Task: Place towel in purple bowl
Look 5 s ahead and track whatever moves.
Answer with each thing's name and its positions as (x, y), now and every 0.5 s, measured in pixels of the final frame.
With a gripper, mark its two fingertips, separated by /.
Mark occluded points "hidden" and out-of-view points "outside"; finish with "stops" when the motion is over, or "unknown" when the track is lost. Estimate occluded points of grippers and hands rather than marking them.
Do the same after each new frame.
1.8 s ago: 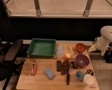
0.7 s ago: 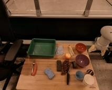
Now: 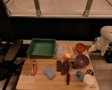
robot's right gripper: (89, 53)/(102, 56) (89, 52)/(101, 55) (80, 46)/(91, 47) (71, 45)/(81, 45) (71, 45)/(81, 45) (66, 47)/(76, 46) (60, 50)/(69, 48) (58, 51)/(66, 49) (56, 52)/(64, 51) (57, 52)/(65, 51) (58, 51)/(67, 50)

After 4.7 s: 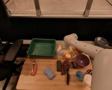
light blue towel: (60, 50) (60, 50) (60, 50) (60, 50) (59, 50) (59, 50) (62, 49) (64, 47) (69, 49) (76, 55) (81, 60)
robot's right gripper: (58, 51)/(66, 50) (58, 52)/(67, 50) (58, 52)/(66, 51) (58, 53)/(62, 53) (60, 53)/(61, 53) (60, 53)/(61, 53) (61, 48)/(62, 48) (65, 46)/(65, 46) (71, 51)/(71, 51) (79, 56)/(79, 57) (81, 60)/(86, 62)

